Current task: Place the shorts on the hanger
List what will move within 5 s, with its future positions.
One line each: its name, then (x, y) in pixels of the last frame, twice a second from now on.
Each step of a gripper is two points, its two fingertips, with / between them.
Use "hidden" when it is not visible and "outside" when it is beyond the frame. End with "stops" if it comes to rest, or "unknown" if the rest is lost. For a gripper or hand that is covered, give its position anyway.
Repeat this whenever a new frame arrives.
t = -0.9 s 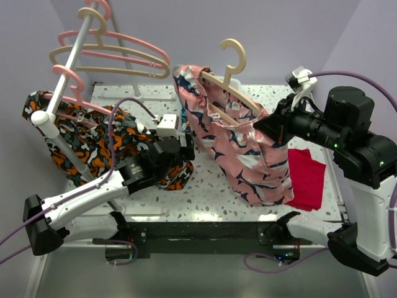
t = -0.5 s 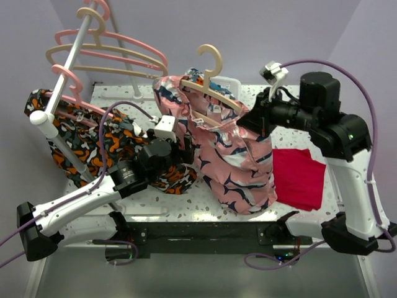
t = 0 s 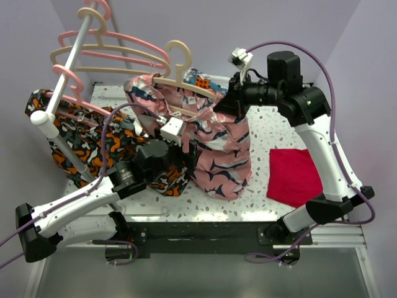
pink patterned shorts: (200, 136) (173, 121) (157, 109) (141, 107) (125, 108) (113, 113) (112, 116) (112, 118) (112, 121) stops
beige plastic hanger: (177, 91) (150, 79) (135, 70) (121, 67) (104, 68) (91, 75) (88, 80) (86, 82) (85, 85) stops
orange camouflage shorts: (102, 143) (99, 142) (94, 142) stops
robot's left gripper: (179, 141)/(201, 150) (193, 141)/(211, 157) (213, 157)/(224, 180) (219, 165)/(226, 191) (214, 179)/(220, 204) (212, 185)/(218, 209) (213, 187)/(219, 211) (214, 187)/(220, 211) (215, 187)/(221, 211) (211, 177)/(222, 200) (205, 168)/(222, 186)
robot's right gripper: (215, 108)/(215, 107) (190, 94)/(191, 93) (177, 86)/(178, 85) (164, 85)/(164, 84) (147, 86)/(148, 85) (134, 93)/(135, 92) (132, 96)/(133, 95) (130, 99)/(130, 98) (127, 103)/(133, 87) (142, 95)/(158, 72) (199, 104)/(225, 95)

